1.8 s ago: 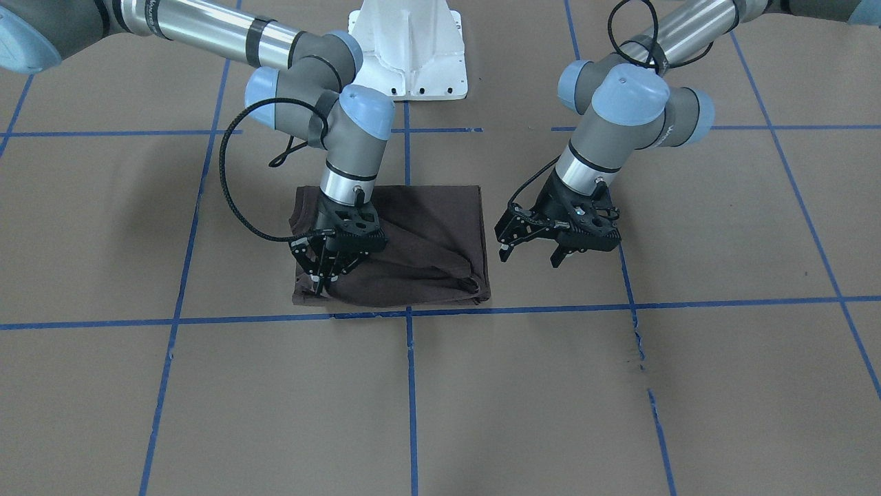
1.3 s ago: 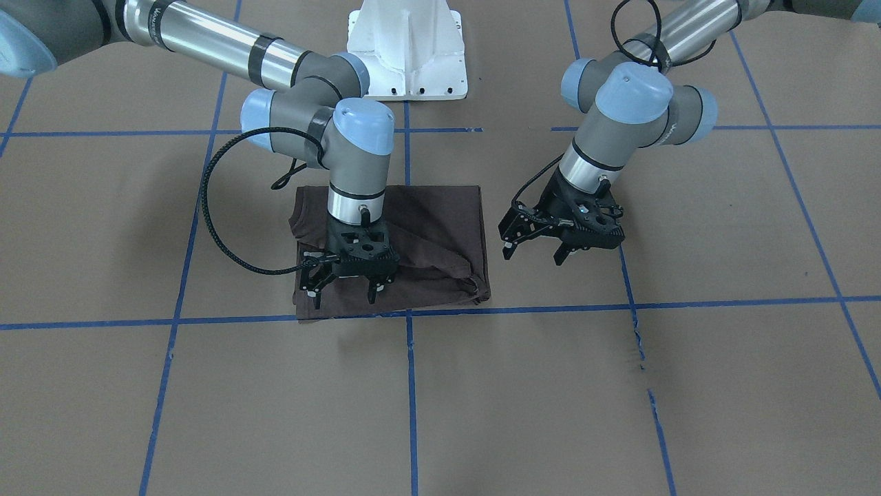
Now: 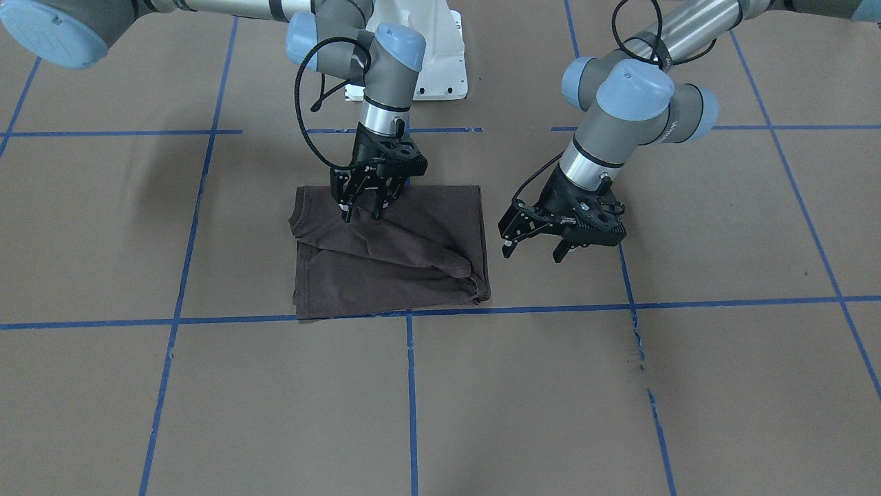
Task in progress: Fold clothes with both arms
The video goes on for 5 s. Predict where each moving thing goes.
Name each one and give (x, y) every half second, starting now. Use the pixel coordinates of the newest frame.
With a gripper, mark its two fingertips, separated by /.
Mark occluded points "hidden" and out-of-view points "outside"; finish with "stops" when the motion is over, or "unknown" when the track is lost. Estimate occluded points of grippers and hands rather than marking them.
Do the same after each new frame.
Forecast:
robot's left gripper: (552, 261)/(506, 256) (554, 261)/(507, 256) (554, 261)/(508, 256) (554, 261)/(508, 256) (555, 261)/(508, 256) (555, 261)/(509, 256) (554, 260)/(508, 256) (553, 260)/(507, 256) (555, 259)/(509, 255) (530, 253)/(484, 249) (495, 242)/(448, 239)
robot's right gripper: (374, 218)/(347, 221) (379, 214)/(352, 217) (378, 211)/(353, 214) (372, 214)/(353, 217) (362, 220)/(358, 220) (355, 230)/(355, 230) (339, 270)/(339, 270) (337, 290)/(336, 290) (350, 303)/(335, 304) (359, 311)/(305, 320) (325, 314)/(262, 324)

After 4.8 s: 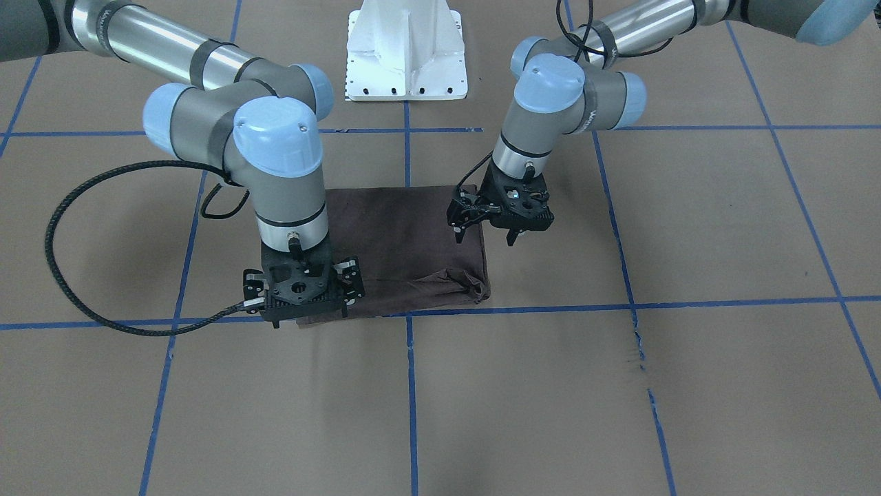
robot's left gripper: (506, 245)/(459, 241) (484, 250)/(438, 247) (480, 261)/(434, 260) (497, 286)/(450, 288) (529, 320)/(480, 325) (526, 316)/(474, 316) (568, 265)/(512, 255) (726, 228)/(662, 212) (870, 192)/(806, 178) outside/(855, 161) outside/(863, 136)
robot's right gripper: (341, 313)/(280, 323) (315, 317)/(251, 327) (309, 317)/(246, 327) (304, 317)/(241, 327) (303, 317)/(240, 326) (284, 320)/(219, 329) (160, 321)/(89, 335) outside outside outside outside

